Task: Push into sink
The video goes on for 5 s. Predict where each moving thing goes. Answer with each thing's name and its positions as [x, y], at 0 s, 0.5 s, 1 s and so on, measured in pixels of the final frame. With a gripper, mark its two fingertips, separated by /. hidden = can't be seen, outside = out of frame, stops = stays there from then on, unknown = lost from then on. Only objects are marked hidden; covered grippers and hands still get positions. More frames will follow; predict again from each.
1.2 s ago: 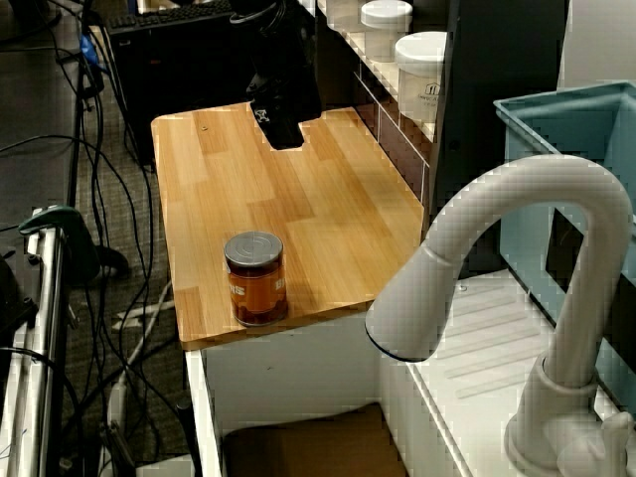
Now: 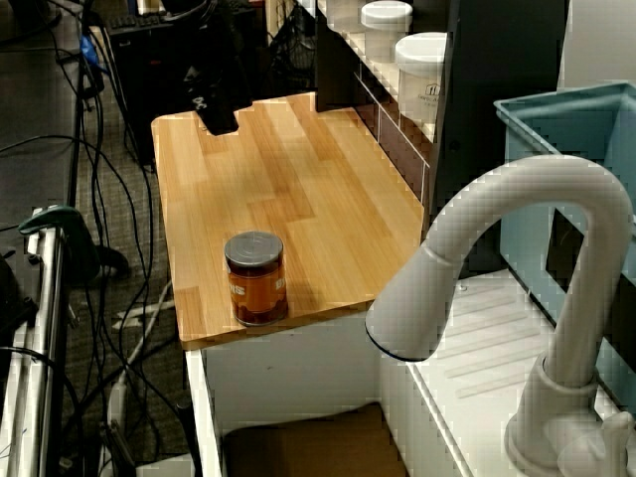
orange can: [256, 278] [256, 278] [256, 278] [256, 278] [260, 280] [295, 418] [335, 452] [362, 438] [368, 435] stops
black robot gripper: [225, 133]/[242, 106] [213, 180]/[242, 154] [202, 226]/[242, 201] [191, 265]/[238, 238] [188, 295]/[237, 266] [225, 320]/[271, 287] [266, 345]/[307, 305] [266, 335]/[306, 297] stops

